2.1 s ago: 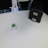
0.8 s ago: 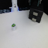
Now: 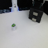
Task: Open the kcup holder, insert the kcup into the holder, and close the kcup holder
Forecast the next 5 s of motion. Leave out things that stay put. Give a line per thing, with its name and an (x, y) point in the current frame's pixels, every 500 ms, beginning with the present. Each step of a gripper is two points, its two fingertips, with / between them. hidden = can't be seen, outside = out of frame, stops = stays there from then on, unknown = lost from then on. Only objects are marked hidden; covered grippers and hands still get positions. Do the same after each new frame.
black k-cup holder drawer with silver handle: (36, 13) (36, 13) (36, 13) (36, 13) (36, 13) (36, 13) (36, 13) (36, 13) (36, 14) (35, 16) (35, 17)
robot gripper: (33, 6)/(40, 8) (33, 7)/(40, 10) (33, 9)/(39, 11) (33, 11)/(39, 13) (33, 13)/(38, 15) (32, 14)/(38, 16) (32, 15)/(38, 17) (33, 15)/(38, 17) (32, 17)/(37, 19) (32, 19)/(37, 21) (31, 21)/(36, 24)

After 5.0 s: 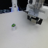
black k-cup holder drawer with silver handle: (35, 17) (35, 18) stops
robot gripper: (31, 21)/(36, 24) (30, 23)/(36, 26) (29, 24)/(36, 27) (28, 23)/(36, 28) (25, 20)/(32, 27) (23, 18)/(28, 26) (21, 17)/(23, 25) (18, 17)/(19, 25) (16, 19)/(16, 26) (14, 21)/(13, 29) (13, 23)/(11, 31)

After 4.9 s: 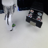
white k-cup with green lid: (14, 27) (14, 27) (14, 27) (14, 26) (15, 23) (16, 20) (20, 14) (24, 10) (27, 9) (30, 9) (32, 9)
robot gripper: (13, 23)/(11, 31) (13, 23)/(12, 31) (14, 24)/(13, 30) (14, 24)/(14, 28) (16, 21)/(15, 25) (17, 17)/(17, 22) (20, 12)/(21, 16) (24, 8)/(26, 11) (26, 7)/(29, 10) (28, 7)/(32, 9) (30, 8)/(34, 9)

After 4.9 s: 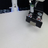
white k-cup with green lid: (32, 8) (32, 10) (34, 10) (35, 11) (35, 13) (35, 13) (35, 14) (35, 15) (35, 15) stops
robot gripper: (30, 7)/(34, 9) (30, 9)/(34, 11) (32, 9)/(36, 11) (34, 10)/(38, 12) (33, 11)/(37, 13) (33, 12)/(37, 14) (33, 13)/(37, 14) (33, 14)/(37, 16) (32, 14)/(39, 16) (33, 11)/(40, 14) (31, 11)/(40, 12)

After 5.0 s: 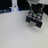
black k-cup holder drawer with silver handle: (35, 18) (35, 18) (35, 18) (35, 18) (35, 18) (35, 17) (35, 17) (35, 16) (36, 15) (36, 14) (36, 13)
robot gripper: (31, 11)/(40, 12) (29, 14)/(38, 16) (28, 18)/(37, 21) (28, 22)/(37, 25) (29, 24)/(37, 26) (30, 23)/(37, 25) (30, 23)/(37, 23) (32, 21)/(38, 22) (33, 19)/(39, 20) (34, 17)/(40, 17) (36, 15)/(41, 14)

